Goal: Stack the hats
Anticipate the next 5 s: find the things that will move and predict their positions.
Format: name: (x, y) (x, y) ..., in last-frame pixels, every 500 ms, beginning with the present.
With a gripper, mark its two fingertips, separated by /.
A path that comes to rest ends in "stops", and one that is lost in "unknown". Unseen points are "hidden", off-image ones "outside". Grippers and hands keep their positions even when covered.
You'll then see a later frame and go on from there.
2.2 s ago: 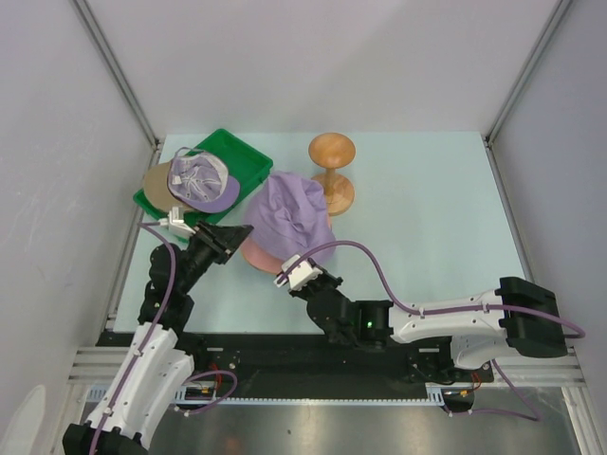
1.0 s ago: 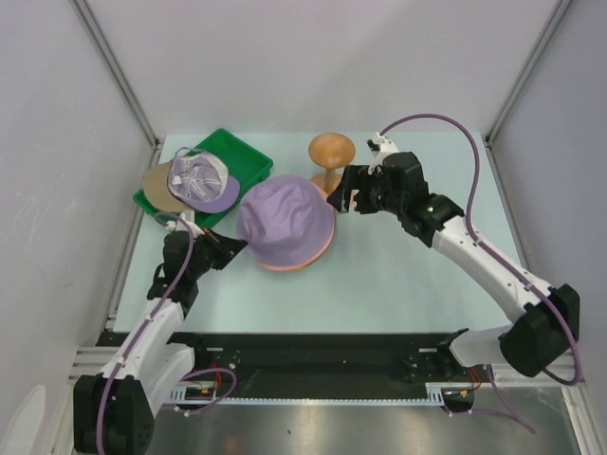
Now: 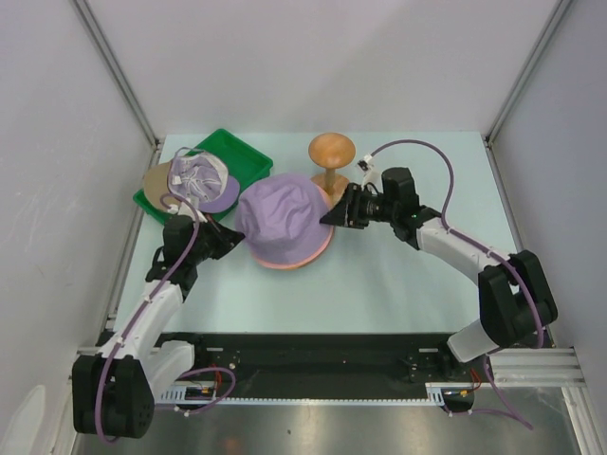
robot's left gripper: (242, 235)/(242, 235) (244, 235)/(244, 235) (245, 213)/(245, 213) (236, 202)/(252, 197) (231, 205)/(251, 198) (232, 206)/(251, 199) (235, 218)/(254, 209) (242, 220)/(262, 211) (233, 230)/(257, 219) (186, 205)/(215, 190) (190, 206)/(219, 197)
robot's right gripper: (320, 221)/(327, 222) (325, 228)/(325, 228) (331, 231)/(341, 231) (328, 179)/(339, 181) (317, 177)/(327, 179) (311, 179)/(317, 180) (316, 184)/(316, 184) (325, 195)/(325, 195) (327, 205)/(327, 205) (323, 234)/(337, 233) (352, 231)/(370, 231)

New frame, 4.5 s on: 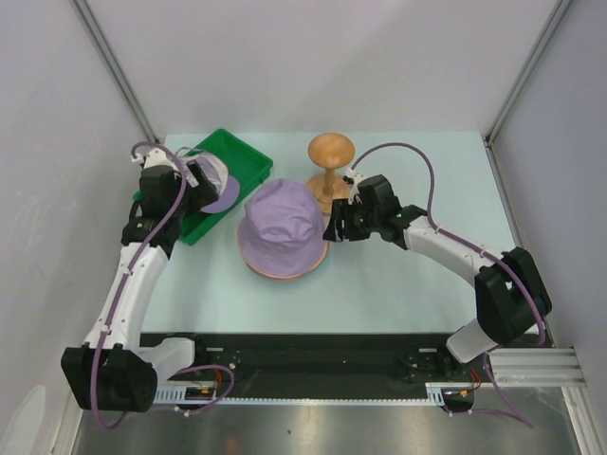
purple baseball cap: (202, 181) (202, 181) (202, 181) (200, 180) (195, 172) (180, 110) (214, 109) (243, 125) (244, 130) (265, 111) (323, 97)
robot's left gripper: (183, 202)/(213, 187) (191, 206)/(220, 198) (214, 198)/(243, 202) (221, 200)/(236, 203) (218, 181)/(218, 181) (183, 100)/(183, 100) (190, 99)/(190, 99) (229, 127)/(229, 127) (231, 129)/(231, 129) (231, 143)/(248, 120) (224, 149)/(246, 129)
robot's right gripper: (325, 236)/(339, 235) (353, 231)/(371, 231) (360, 224)/(378, 227) (368, 221)/(385, 226) (367, 218)/(384, 223) (338, 184)/(358, 183) (255, 165)/(280, 154) (218, 162)/(246, 147) (238, 154)/(253, 147) (277, 126)/(277, 126) (349, 82)/(349, 82)

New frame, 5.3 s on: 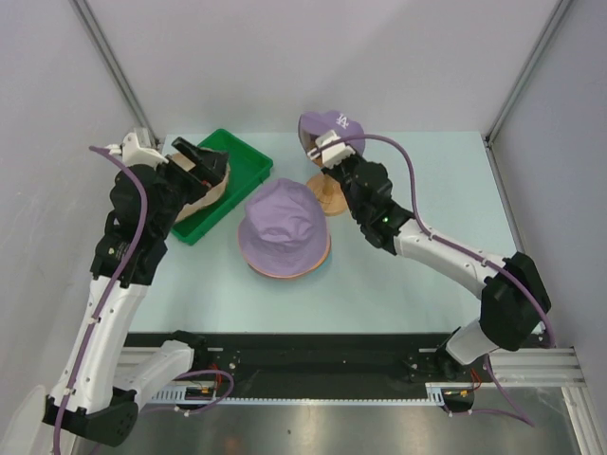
purple baseball cap: (332, 139) (324, 159) (332, 166) (333, 170) (334, 173) (334, 173) (336, 170) (338, 167) (335, 169) (330, 174) (331, 176)
robot's left gripper: (199, 172)/(225, 153) (199, 199)/(227, 183) (189, 208)/(219, 193) (186, 209)/(217, 195) (190, 208)/(221, 194) (193, 200)/(223, 186) (192, 197)/(223, 182) (190, 194)/(221, 179) (190, 194)/(220, 179) (189, 197)/(220, 181) (185, 197)/(215, 181)
robot's right gripper: (343, 143)/(343, 143) (333, 181)/(333, 181) (330, 207)/(354, 192) (352, 201)/(386, 189) (355, 176)/(382, 180) (357, 144)/(374, 152) (346, 145)/(358, 151) (351, 144)/(351, 144) (335, 147)/(335, 147) (337, 160)/(338, 160) (325, 166)/(342, 161)

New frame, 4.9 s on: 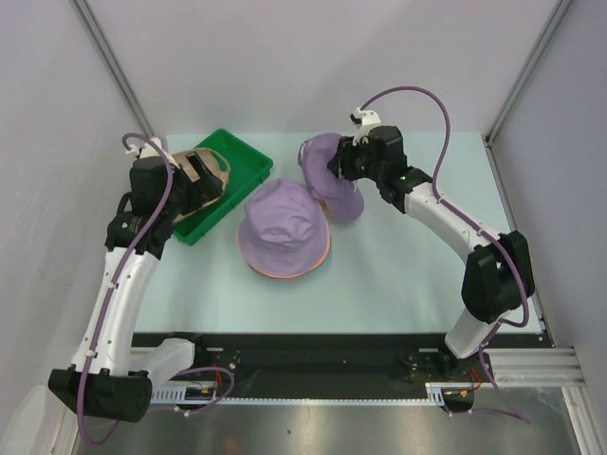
tan baseball cap: (189, 185) (187, 185) (183, 186) (182, 187) (205, 151) (213, 124) (243, 105) (269, 100) (262, 105) (265, 106) (289, 99)
robot's left gripper: (188, 197)/(218, 181) (179, 195)/(211, 182) (197, 183)/(227, 174) (213, 181)/(228, 177) (209, 136)/(209, 136) (203, 65)/(203, 65) (234, 46)/(234, 46) (257, 43)/(257, 43) (257, 45)/(257, 45) (260, 47)/(260, 47) (271, 47)/(271, 47)
robot's right gripper: (329, 165)/(339, 162) (335, 159)/(357, 156) (350, 138)/(371, 138) (351, 134)/(371, 135) (347, 125)/(367, 126) (300, 138)/(319, 134) (266, 195)/(287, 185) (274, 186)/(303, 175) (277, 164)/(308, 154) (275, 153)/(305, 144) (290, 146)/(292, 146)

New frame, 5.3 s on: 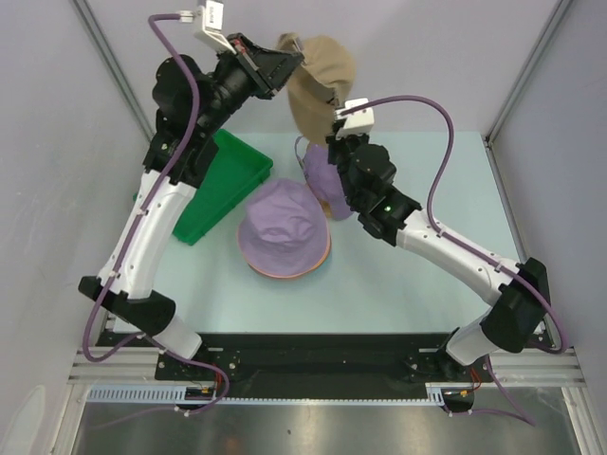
tan baseball cap: (319, 87) (365, 79) (365, 99) (357, 110) (355, 112) (355, 113) (354, 113) (352, 116) (359, 121) (355, 129) (343, 142)
robot's left gripper: (301, 54)/(301, 54) (296, 94)/(313, 89) (270, 120)/(290, 115) (282, 145)/(300, 139) (301, 151)/(302, 151) (300, 162)/(300, 162) (298, 168)/(298, 168) (298, 173)/(298, 173) (297, 173)/(297, 173) (297, 172)/(297, 172) (291, 161)/(292, 160)
robot's right gripper: (337, 122)/(337, 122) (379, 123)/(379, 123) (380, 138)/(380, 138) (369, 149)/(369, 149) (366, 152)/(366, 152) (364, 154)/(364, 154) (360, 158)/(360, 158) (359, 159)/(359, 159) (373, 159)/(373, 159) (366, 166)/(366, 166) (359, 176)/(359, 176)

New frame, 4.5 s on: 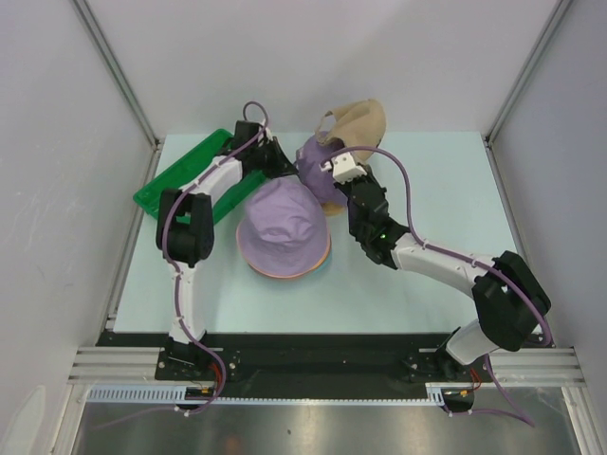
tan baseball cap: (355, 129) (343, 142) (337, 147) (337, 148) (335, 150) (331, 155) (329, 163) (330, 167) stops
robot's left gripper: (297, 172)/(297, 172) (291, 161)/(292, 160) (269, 136)/(286, 125) (293, 130)/(306, 124) (301, 142)/(302, 141) (295, 154)/(295, 154) (296, 158)/(296, 158) (287, 166)/(287, 166) stops
robot's right gripper: (366, 166)/(366, 166) (359, 176)/(359, 176) (354, 180)/(354, 180) (352, 181)/(352, 181) (352, 183)/(352, 183) (351, 187)/(351, 187) (349, 196)/(349, 196) (347, 216)/(373, 200) (362, 165)/(387, 162) (361, 198)/(379, 204) (359, 193)/(375, 199)

